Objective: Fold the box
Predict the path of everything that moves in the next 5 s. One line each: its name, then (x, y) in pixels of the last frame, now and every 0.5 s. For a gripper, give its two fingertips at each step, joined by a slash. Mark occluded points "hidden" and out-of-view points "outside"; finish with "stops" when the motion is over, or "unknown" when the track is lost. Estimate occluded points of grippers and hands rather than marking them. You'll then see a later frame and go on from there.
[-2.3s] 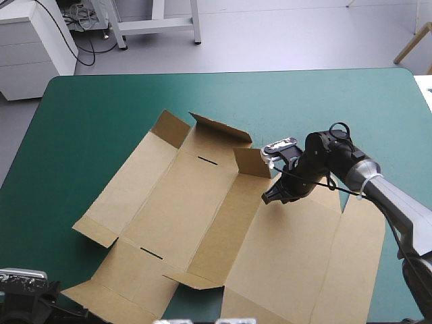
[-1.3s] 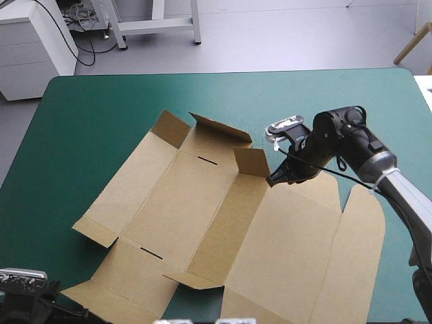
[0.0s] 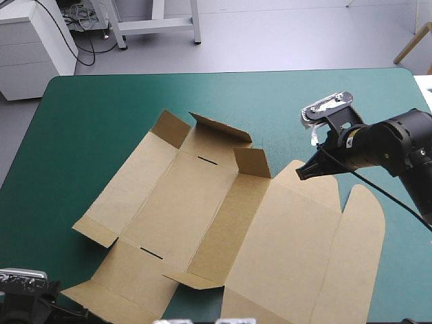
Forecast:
brown cardboard box: (234, 239) (234, 239) (234, 239) (234, 239) (234, 239) (234, 239) (234, 238) (234, 235) (221, 229) (194, 228) (189, 227)
left gripper: (59, 283)/(54, 286) (59, 283)/(54, 286) (59, 283)/(54, 286) (59, 283)/(54, 286) (59, 283)/(54, 286) (59, 283)/(54, 286) (59, 283)/(54, 286) (58, 282)/(52, 284) (54, 278)/(48, 279) stops
right gripper: (313, 170)/(316, 167) (317, 179)/(304, 156) (310, 174)/(295, 150) (288, 152)/(272, 133) (268, 150)/(256, 135) (261, 158)/(252, 144) (255, 164)/(250, 153) (251, 162)/(250, 158) (233, 160)/(233, 157) (199, 164)/(200, 160) (194, 165)/(194, 160)

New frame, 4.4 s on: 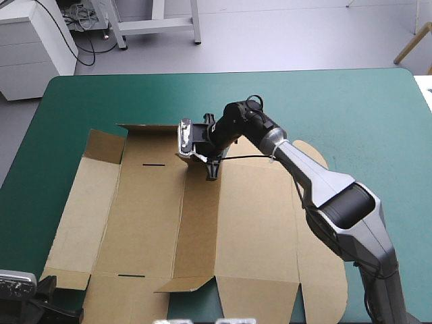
brown cardboard box: (195, 228) (190, 227) (186, 226) stops
left gripper: (55, 277)/(50, 278) (55, 277)/(50, 278) (55, 277)/(50, 278) (55, 277)/(50, 278) (55, 277)/(50, 278) (55, 277)/(50, 278) (55, 277)/(50, 278) (60, 277)/(55, 277) (73, 264)/(67, 264) (84, 207)/(78, 205) (62, 175)/(55, 170)
right gripper: (200, 163)/(201, 160) (195, 164)/(196, 160) (190, 166)/(190, 160) (206, 156)/(205, 145) (236, 140)/(235, 120) (332, 142)/(326, 125) (389, 200)/(381, 183) (383, 267)/(375, 251) (377, 270)/(370, 256) stops

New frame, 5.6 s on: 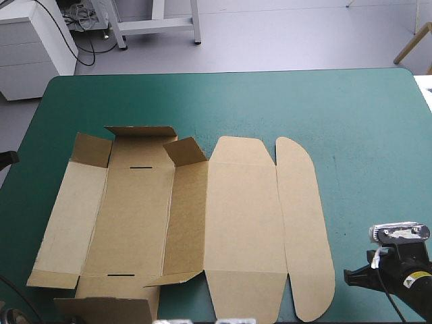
brown cardboard box: (184, 225) (184, 225) (184, 225) (184, 225) (184, 225) (184, 225) (184, 225) (184, 225) (188, 225) (193, 225) (197, 225)
left gripper: (7, 157)/(0, 148) (5, 165)/(0, 158) (2, 173)/(0, 167) (2, 178)/(0, 180) (7, 185)/(3, 196) (38, 214)/(25, 223) (65, 233)/(45, 240) (82, 229)/(57, 240) (93, 226)/(72, 238) (90, 229)/(84, 233) (93, 214)/(88, 216)

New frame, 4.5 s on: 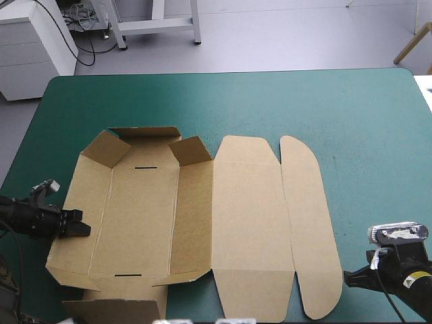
brown cardboard box: (193, 225) (197, 225) (200, 226) (210, 222) (221, 217) (231, 214) (240, 219) stops
left gripper: (90, 230)/(84, 234) (93, 214)/(88, 217) (97, 199)/(92, 200) (127, 175)/(124, 174) (164, 151)/(162, 147) (197, 133)/(196, 127) (215, 143)/(215, 137) (216, 150)/(217, 144) (217, 157)/(218, 150) stops
right gripper: (376, 269)/(369, 253) (376, 269)/(369, 253) (376, 269)/(369, 253) (375, 269)/(368, 253) (375, 269)/(367, 253) (374, 269)/(366, 253) (372, 269)/(365, 253) (357, 271)/(352, 251) (342, 269)/(339, 244) (337, 209)/(336, 185) (332, 149)/(332, 127)

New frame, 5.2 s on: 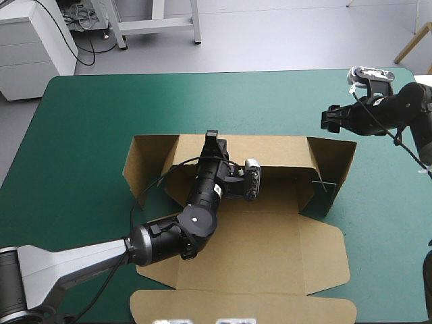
brown cardboard box: (242, 222) (240, 222) (237, 221) (235, 221) (233, 221) (231, 222) (229, 222) (227, 222) (230, 222) (236, 223) (237, 223)
left gripper: (217, 157)/(218, 150) (216, 157)/(217, 150) (216, 156)/(217, 150) (213, 154)/(214, 147) (213, 154)/(214, 147) (214, 155)/(215, 149) (215, 157)/(215, 150) (215, 158)/(216, 151) (214, 158)/(214, 151) (210, 157)/(210, 150) (210, 160)/(209, 148)
right gripper: (331, 130)/(331, 108) (325, 145)/(330, 126) (334, 159)/(334, 137) (335, 158)/(335, 136) (328, 173)/(327, 151) (312, 189)/(318, 168) (296, 204)/(310, 184) (287, 205)/(305, 190) (288, 178)/(305, 172) (285, 164)/(297, 161) (289, 163)/(296, 161)

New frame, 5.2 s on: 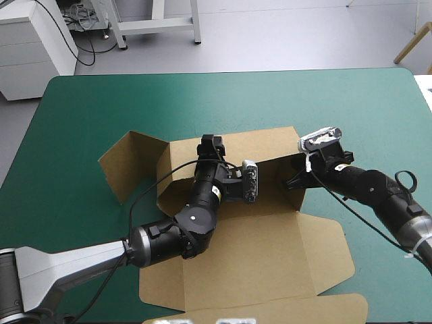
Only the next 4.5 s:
brown cardboard box: (239, 224) (247, 223) (249, 223) (251, 221) (253, 219) (255, 218) (252, 218) (252, 222) stops
left gripper: (211, 165)/(207, 144) (213, 179)/(211, 130) (215, 185)/(216, 134) (217, 193)/(219, 141) (191, 175)/(199, 126) (150, 143)/(167, 100) (110, 130)/(71, 101) (65, 141)/(22, 124) (55, 155)/(23, 140) (57, 157)/(30, 141)
right gripper: (292, 163)/(298, 161) (298, 160)/(304, 159) (299, 158)/(304, 157) (298, 153)/(303, 151) (296, 148)/(301, 146) (295, 144)/(300, 142) (289, 149)/(295, 147) (287, 144)/(300, 141) (294, 132)/(310, 129) (299, 138)/(314, 136)

